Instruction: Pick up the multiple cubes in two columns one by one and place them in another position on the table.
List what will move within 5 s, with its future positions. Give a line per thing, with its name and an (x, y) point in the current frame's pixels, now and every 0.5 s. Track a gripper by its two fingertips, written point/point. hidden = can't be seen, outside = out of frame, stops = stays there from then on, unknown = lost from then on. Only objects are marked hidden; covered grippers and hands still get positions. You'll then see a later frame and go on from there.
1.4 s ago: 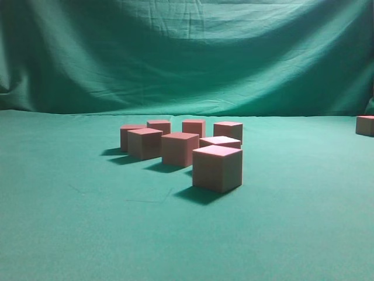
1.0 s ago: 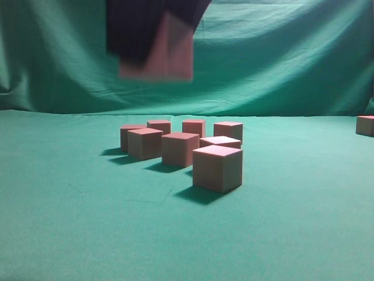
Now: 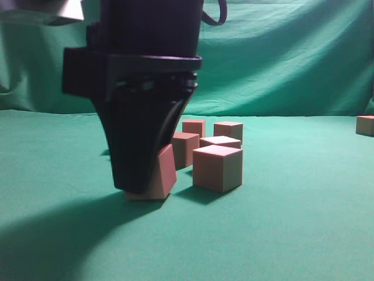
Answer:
pink cube: (367, 126) (367, 126) (367, 126) (367, 126) (367, 126) (367, 126) (367, 126) (367, 118) hidden hidden (84, 41)
black gripper: (131, 190)/(159, 173) outside outside outside outside outside (363, 125)/(373, 123) (360, 122)/(372, 119) outside outside (60, 39)/(109, 41)

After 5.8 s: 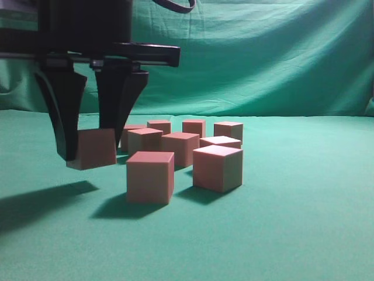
pink cube: (91, 149) (94, 159) (92, 166) (93, 170) stops
black gripper: (68, 159)/(109, 149) (71, 169)/(113, 158) (68, 175)/(111, 165) (61, 182)/(119, 168) (64, 94)/(135, 86) outside outside outside outside outside outside

